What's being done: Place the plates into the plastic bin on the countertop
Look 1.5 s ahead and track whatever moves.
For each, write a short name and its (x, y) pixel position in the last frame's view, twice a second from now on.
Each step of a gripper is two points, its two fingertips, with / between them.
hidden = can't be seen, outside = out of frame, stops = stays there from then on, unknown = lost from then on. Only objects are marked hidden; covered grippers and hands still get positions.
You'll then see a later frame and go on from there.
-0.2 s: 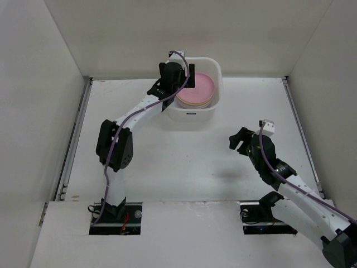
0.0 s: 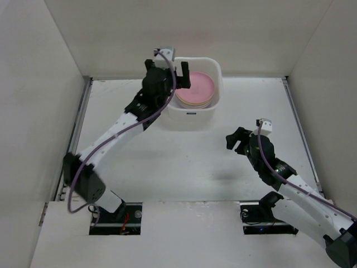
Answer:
robot's left gripper: (164, 68)/(187, 70) (120, 140)/(142, 137) (116, 157)/(136, 148) (114, 159)/(133, 149)
robot's right gripper: (227, 136)/(241, 139) (229, 132)/(249, 135) (244, 135)/(264, 142) (245, 135)/(265, 142)

